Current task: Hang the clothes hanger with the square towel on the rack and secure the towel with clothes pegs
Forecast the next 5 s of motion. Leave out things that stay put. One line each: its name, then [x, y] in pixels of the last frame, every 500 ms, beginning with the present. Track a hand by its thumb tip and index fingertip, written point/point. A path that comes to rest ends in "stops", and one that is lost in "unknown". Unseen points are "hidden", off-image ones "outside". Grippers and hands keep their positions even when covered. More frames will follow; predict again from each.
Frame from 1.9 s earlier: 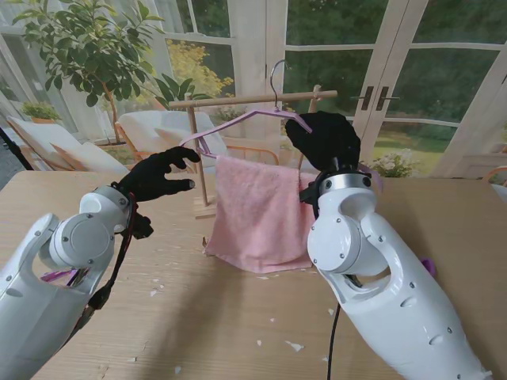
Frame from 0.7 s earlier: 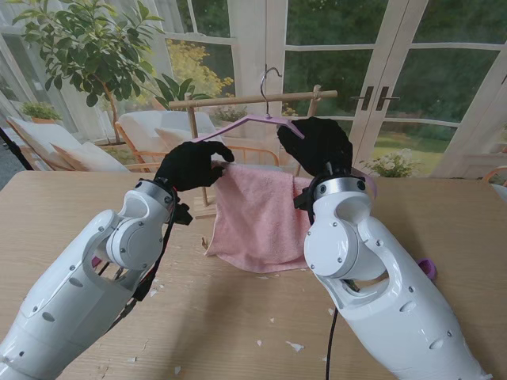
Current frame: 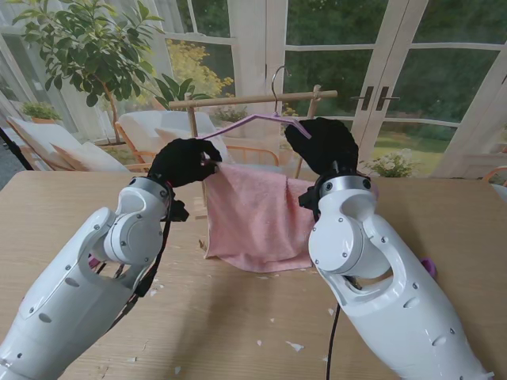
lilac clothes hanger: [276, 145] [283, 140] [287, 136] [272, 155] [256, 157] [247, 149] [238, 138] [239, 123] [241, 115] [243, 116] [241, 121]
pink square towel: [262, 217] [268, 214] [269, 211] [265, 222] [253, 224] [247, 221] [243, 217] [239, 210] [236, 201] [239, 204] [241, 207]
left robot hand: [216, 167]/[219, 159] [212, 181]/[218, 156] [192, 182]/[193, 156] [205, 166]/[200, 124] [222, 157]/[216, 123] [226, 141]/[215, 120] [226, 124]/[212, 114] [223, 105]/[208, 97] [223, 96]/[206, 87] [225, 97]/[208, 88] [226, 103]/[209, 94]
right robot hand: [288, 129]/[301, 122] [296, 127]/[310, 120] [299, 123]/[313, 118] [278, 141]/[291, 132] [264, 144]/[278, 130] [262, 139]/[278, 112] [269, 133]/[287, 94] [280, 191]/[287, 161] [290, 206]/[302, 174] [291, 196]/[304, 175] [285, 181]/[297, 167]

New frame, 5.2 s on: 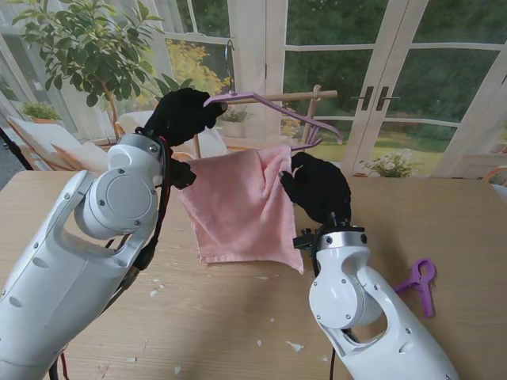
lilac clothes hanger: [239, 123] [230, 121] [227, 119] [226, 117] [226, 116] [228, 115] [229, 115] [230, 117] stops
pink square towel: [241, 208] [246, 205] [242, 204] [237, 201] [234, 196] [237, 198] [237, 198] [237, 199] stops
left robot hand: [226, 106]/[209, 97] [212, 102]/[196, 94] [210, 101]/[194, 93] [210, 101]/[194, 92] [212, 100]/[196, 92] [214, 97]/[197, 89] [216, 97]/[198, 89] [216, 100]/[199, 91] stops
right robot hand: [281, 175]/[293, 161] [314, 159]/[320, 149] [302, 173]/[310, 162] [307, 190]/[316, 174] [346, 216]/[354, 188] [384, 244]/[392, 218] [406, 261]/[430, 240] [409, 272]/[440, 257] [406, 281]/[432, 265] [410, 283]/[430, 260] [411, 289]/[437, 264]

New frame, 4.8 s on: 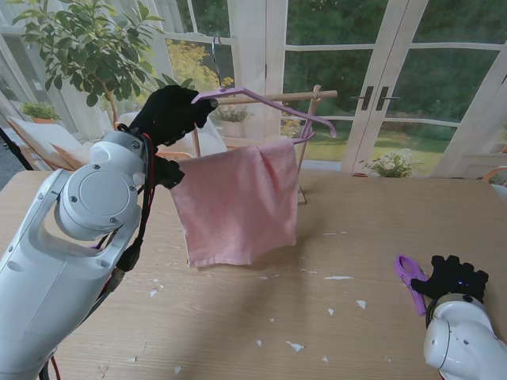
lilac clothes hanger: [230, 120] [229, 119] [229, 119] [228, 118] [228, 118] [231, 119] [236, 121] [243, 123] [247, 125] [252, 127] [257, 128]
pink square towel: [236, 202] [236, 202] [236, 202] [235, 201] [235, 202] [237, 203] [239, 203] [242, 204] [245, 208] [247, 211] [249, 209]
purple clothes peg: [416, 281] [416, 281] [416, 282] [417, 284] [420, 282] [407, 258] [373, 227] [333, 198] [316, 181] [317, 165] [319, 160]
left robot hand: [215, 103]/[199, 94] [215, 102]/[198, 94] [215, 102]/[198, 93] [214, 101]/[197, 93] [214, 101]/[197, 93] [218, 103]/[201, 94] [224, 104]/[208, 95] [234, 105]/[218, 97] [239, 107]/[223, 98] [243, 110]/[227, 100] [251, 112]/[234, 102]
right robot hand: [412, 283]/[435, 258] [408, 301]/[441, 274] [411, 309]/[445, 280] [414, 313]/[444, 280] [426, 312]/[448, 277] [417, 290]/[436, 252] [388, 259]/[401, 218] [355, 229]/[362, 185] [345, 210]/[345, 165] [346, 196]/[341, 149] [342, 189]/[334, 141]

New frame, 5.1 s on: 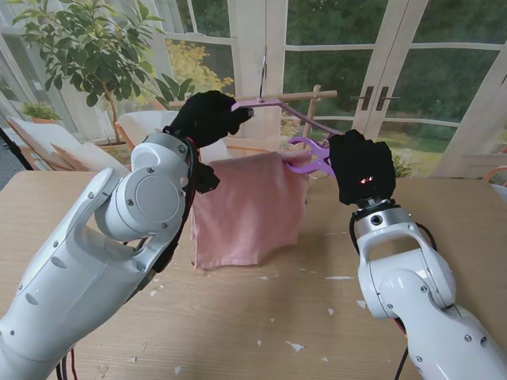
lilac clothes hanger: [258, 128] [260, 128] [260, 131] [261, 133] [256, 136] [259, 141] [261, 144] [262, 146] [264, 147] [275, 139] [282, 133]
pink square towel: [250, 209] [246, 210] [245, 211] [249, 216] [247, 216] [256, 221] [260, 223] [259, 223] [260, 222] [266, 213] [274, 204]
purple clothes peg: [319, 159] [316, 160] [315, 172] [323, 180] [318, 187] [322, 190] [323, 193] [324, 195] [325, 194] [328, 180] [332, 182]
left robot hand: [252, 112]/[235, 102] [253, 112]/[237, 102] [253, 114]/[236, 104] [253, 114]/[238, 102] [247, 117]/[234, 104] [252, 125]/[239, 112] [254, 129]/[241, 116] [255, 131]/[242, 118] [255, 132]/[243, 119] [257, 134]/[246, 116] [235, 130]/[230, 111]
right robot hand: [341, 188]/[333, 140] [333, 188]/[326, 140] [309, 191]/[318, 127] [307, 169]/[334, 107] [295, 156]/[315, 108] [283, 146]/[300, 117] [275, 142]/[292, 122] [269, 142]/[288, 124] [266, 140]/[287, 125] [272, 130]/[294, 123] [282, 123]/[305, 120]

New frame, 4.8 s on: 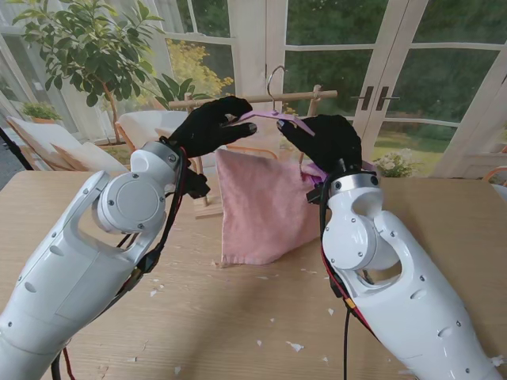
lilac clothes hanger: [279, 135] [286, 131] [290, 128] [289, 127] [287, 128] [284, 131] stops
pink square towel: [271, 207] [279, 199] [282, 196] [282, 196] [280, 196] [278, 198] stops
purple clothes peg: [330, 180] [337, 184] [342, 184] [341, 184] [339, 186] [337, 188] stops
purple clothes peg: hidden [77, 269] [77, 269] [77, 269] [77, 269] [77, 269] [77, 269] [75, 268] [75, 267] [75, 265] [92, 249]
left robot hand: [255, 127]/[251, 108] [201, 135]/[196, 115] [129, 201]/[120, 180] [92, 245]/[80, 221] [72, 279]/[58, 250] [77, 291]/[59, 259] [76, 293]/[55, 262] [73, 295]/[49, 266] [73, 293]/[47, 266] [72, 289]/[46, 263] [86, 274]/[64, 249]
right robot hand: [279, 123]/[302, 120] [287, 123]/[311, 120] [296, 120]/[318, 118] [296, 120]/[318, 118] [293, 120]/[316, 119] [289, 123]/[312, 121] [288, 124]/[311, 122] stops

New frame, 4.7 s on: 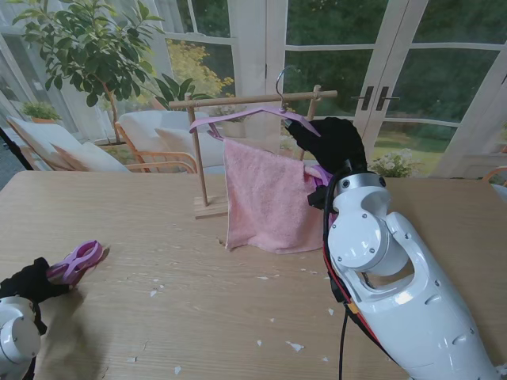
lilac clothes hanger: [281, 131] [281, 132] [281, 133] [280, 133] [276, 131] [272, 131] [271, 131] [268, 132] [265, 135] [261, 137] [266, 135]
pink square towel: [276, 198] [276, 198] [276, 199] [273, 199] [270, 199] [269, 199] stops
purple clothes peg: [75, 264] [103, 239] [131, 215] [178, 179] [196, 162] [200, 157] [198, 152] [201, 150] [211, 153] [212, 160] [212, 159]
left robot hand: [72, 287]/[46, 262] [96, 266]/[76, 240] [120, 244]/[107, 217] [161, 207]/[152, 174] [175, 187]/[169, 143] [177, 178]/[177, 133] [176, 174]/[176, 129] [182, 171]/[186, 126] [190, 173]/[202, 129] [193, 177]/[211, 133] [202, 187]/[211, 130]
right robot hand: [286, 123]/[309, 121] [284, 124]/[307, 122] [283, 124]/[306, 122] [275, 124]/[298, 120] [271, 121]/[294, 119] [268, 120]/[292, 118] [267, 121]/[291, 118] [264, 123]/[287, 120] [259, 126]/[283, 123] [255, 127]/[279, 124] [259, 125]/[283, 122]

